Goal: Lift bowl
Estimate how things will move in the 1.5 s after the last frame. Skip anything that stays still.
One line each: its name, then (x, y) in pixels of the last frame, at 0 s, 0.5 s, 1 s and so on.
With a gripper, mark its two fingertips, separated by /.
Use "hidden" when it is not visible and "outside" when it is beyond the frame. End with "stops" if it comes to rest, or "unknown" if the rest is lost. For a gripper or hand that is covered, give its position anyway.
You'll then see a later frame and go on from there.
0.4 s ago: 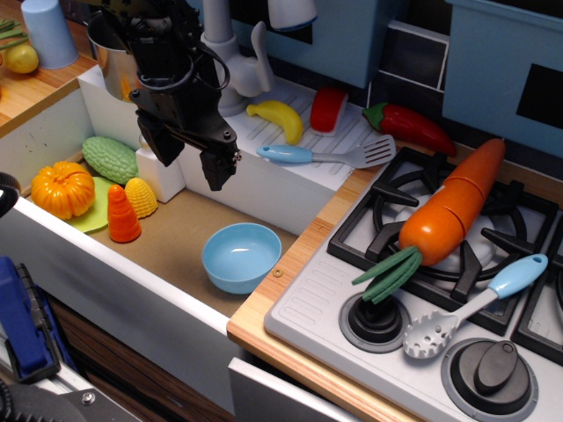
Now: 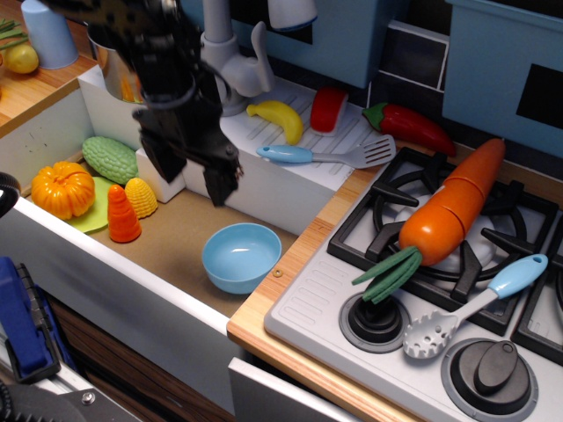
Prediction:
light blue bowl: (242, 258) (242, 258) (242, 258) (255, 255)
black robot gripper: (170, 182)/(218, 206) (186, 221)/(233, 240) (194, 242)/(234, 259) (221, 244)/(238, 251)

